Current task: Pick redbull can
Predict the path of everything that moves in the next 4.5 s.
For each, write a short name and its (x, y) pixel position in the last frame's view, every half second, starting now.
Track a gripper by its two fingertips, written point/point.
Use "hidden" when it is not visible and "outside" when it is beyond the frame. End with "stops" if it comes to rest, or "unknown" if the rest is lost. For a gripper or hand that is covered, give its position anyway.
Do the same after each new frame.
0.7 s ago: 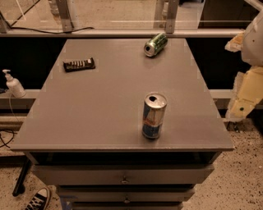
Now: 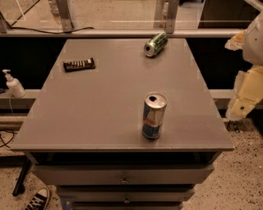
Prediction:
Red Bull can: (154, 115) (154, 115) (154, 115) (154, 115) (154, 115) (154, 115) (154, 115) (154, 118) (151, 111) (146, 97)
robot gripper: (226, 46)/(228, 118) (222, 60)/(223, 126) (208, 69)/(208, 129) (190, 75)/(189, 129) (173, 81)/(169, 130) (160, 87)/(156, 135) (150, 97)/(143, 140) (147, 105)/(142, 129) (141, 102)/(139, 118) (133, 91)/(134, 107)

